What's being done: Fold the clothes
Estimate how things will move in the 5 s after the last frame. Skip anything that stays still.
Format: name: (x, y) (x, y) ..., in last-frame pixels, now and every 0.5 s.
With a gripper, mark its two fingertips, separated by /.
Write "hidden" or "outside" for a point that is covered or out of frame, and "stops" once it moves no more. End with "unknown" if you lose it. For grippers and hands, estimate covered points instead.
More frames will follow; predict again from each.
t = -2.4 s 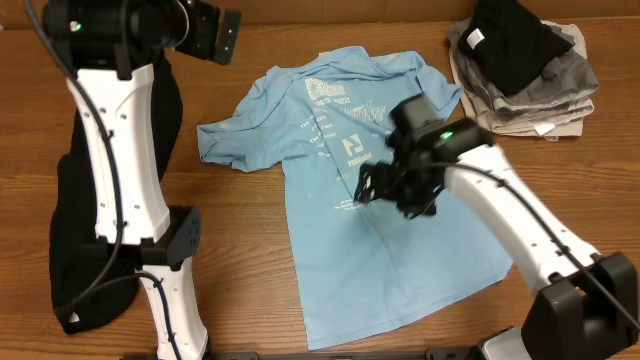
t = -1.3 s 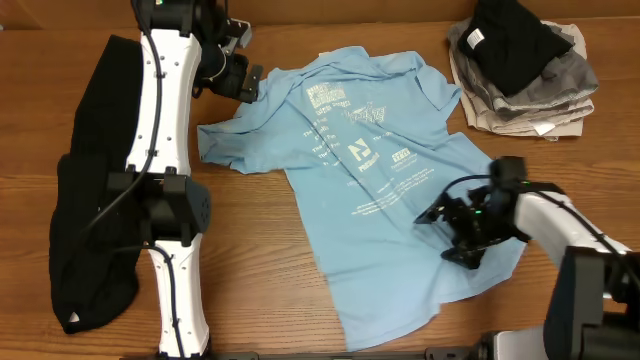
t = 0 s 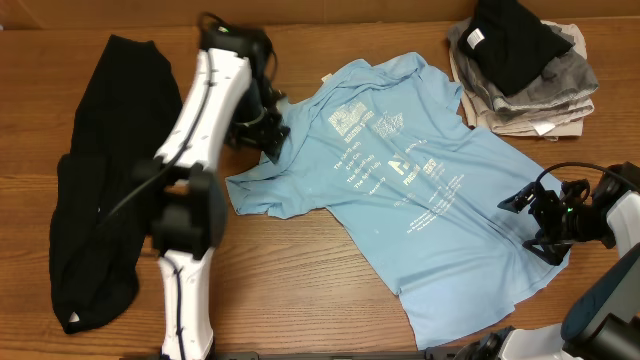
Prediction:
light blue t-shirt: (412, 192) (412, 192) (412, 192) (379, 195) (330, 204) (319, 206) stops
robot's left gripper: (240, 151)/(276, 162) (234, 177)/(263, 188) (250, 177)/(250, 177) (173, 172)/(174, 172) (108, 208)/(108, 208) (100, 185)/(140, 173) (257, 50)/(297, 82) (303, 51)/(330, 84) (307, 63)/(326, 91) (311, 69)/(325, 92) (319, 68)/(319, 68)
robot's right gripper: (499, 206)/(524, 243) (498, 206)/(524, 241) (488, 206)/(514, 236) (454, 185)/(483, 207) (433, 182)/(463, 203) (432, 181)/(464, 202) (438, 169)/(472, 190) (441, 172)/(477, 192) (442, 170)/(479, 190) (442, 168)/(479, 187) (443, 164)/(479, 183)

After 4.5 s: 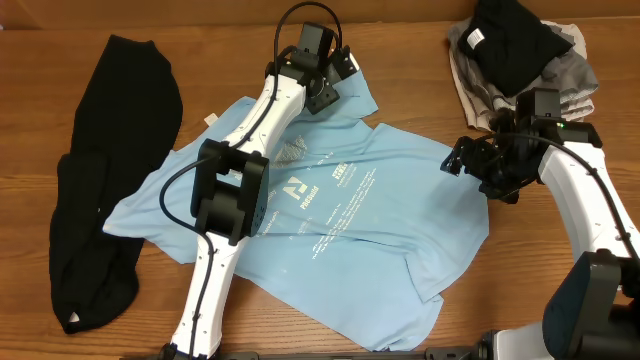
light blue t-shirt: (318, 206) (318, 206) (312, 197) (308, 186) (308, 186) (308, 186) (315, 177) (323, 166) stops
robot's left gripper: (311, 69)/(325, 92) (319, 68)/(319, 68) (266, 26)/(266, 26) (192, 34)/(219, 37) (186, 38)/(229, 41) (202, 53)/(249, 57) (202, 53)/(250, 56) (195, 44)/(244, 48) (159, 32)/(217, 37) (133, 34)/(203, 39) (132, 128)/(201, 125)
robot's right gripper: (442, 168)/(479, 187) (443, 164)/(479, 183) (443, 157)/(479, 175) (437, 147)/(469, 162) (446, 134)/(447, 134) (444, 153)/(444, 153) (449, 121)/(449, 121) (452, 101)/(453, 101) (450, 80)/(480, 88) (494, 90)/(549, 104) (493, 190)/(552, 211)

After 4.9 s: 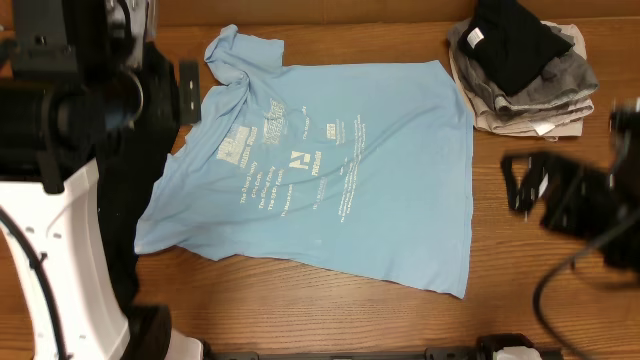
robot's left gripper: (125, 103)/(197, 103) (176, 193)/(229, 186) (183, 234)/(228, 214) (181, 229)/(224, 206) (179, 224)/(221, 202) (179, 230)/(217, 210) (170, 251)/(204, 226) (182, 234)/(183, 233) (175, 188)/(181, 185) (189, 160)/(212, 150) (162, 187)/(186, 171)
robot's right gripper: (501, 165)/(560, 183) (453, 229)/(501, 259) (433, 267)/(460, 296) (439, 278)/(460, 307) (440, 276)/(447, 288) (443, 270)/(443, 271) stops

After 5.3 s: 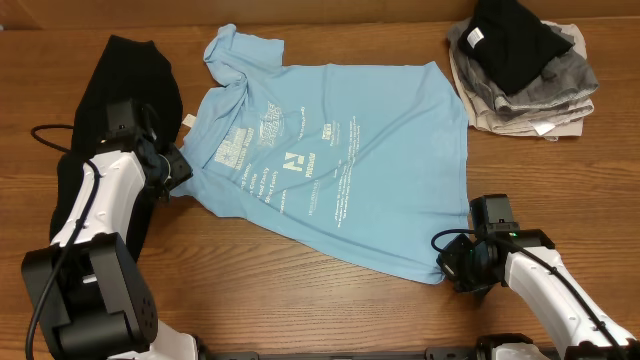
light blue t-shirt: (326, 155) (326, 155) (326, 155) (326, 155) (326, 155) (326, 151) (320, 155) (314, 161) (315, 157) (315, 155) (317, 151)
robot's left gripper: (169, 184)/(184, 173) (165, 179)/(182, 167) (163, 180)/(179, 169) (167, 183)/(179, 175) (179, 180)/(179, 180) (163, 155)/(163, 155) (145, 164)/(146, 164) (128, 177)/(128, 177) (161, 166)/(161, 166) (184, 150)/(184, 150) (182, 139)/(182, 139)
robot's right gripper: (445, 273)/(446, 274) (445, 273)/(446, 274) (445, 274)/(446, 274) (445, 274)/(446, 274) (445, 274)/(446, 274) (447, 275)/(447, 275) (460, 272)/(460, 272) (473, 249)/(473, 249) (455, 213)/(455, 213) (456, 192)/(456, 192) (473, 191)/(473, 191)

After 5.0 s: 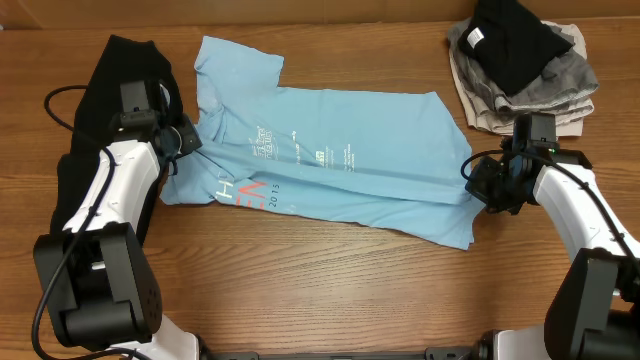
light blue t-shirt: (317, 151) (318, 149) (318, 149) (318, 149) (319, 149) (319, 150) (318, 150) (317, 158) (316, 171) (315, 180) (314, 181)
robot's left gripper: (182, 139)/(182, 139) (168, 144)/(195, 131) (146, 168)/(196, 149) (167, 211)/(211, 194) (172, 206)/(200, 195) (177, 199)/(178, 199) (176, 198)/(177, 197) (174, 209)/(174, 209) (163, 221)/(164, 220) (154, 225)/(170, 222) (138, 199)/(191, 190)
robot's right gripper: (473, 191)/(473, 191) (466, 172)/(477, 179) (455, 187)/(487, 205) (451, 213)/(482, 232) (449, 223)/(471, 237) (445, 225)/(464, 237) (445, 233)/(456, 240) (453, 248)/(453, 248) (473, 253)/(474, 253) (478, 249)/(486, 254) (476, 187)/(503, 206)

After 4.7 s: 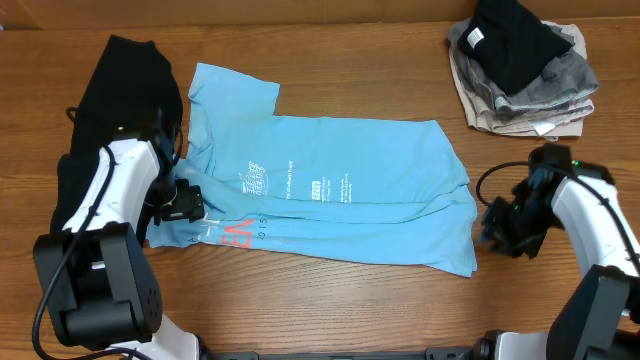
robot's left gripper: (140, 228)/(190, 220) (149, 166)/(200, 155) (186, 54)/(236, 52) (208, 43)/(253, 41) (212, 64)/(251, 63) (222, 69)/(246, 69) (233, 75)/(235, 75) (229, 90)/(229, 90) (216, 60)/(216, 60) (213, 64)/(214, 64) (213, 71)/(213, 71)
robot's right gripper: (479, 241)/(489, 249) (466, 173)/(496, 193) (471, 124)/(508, 143) (475, 138)/(514, 157) (476, 142)/(516, 161) (477, 143)/(515, 161) (478, 135)/(511, 150) (453, 126)/(482, 137) (433, 124)/(460, 131) (434, 134)/(447, 138) (440, 139)/(440, 139)

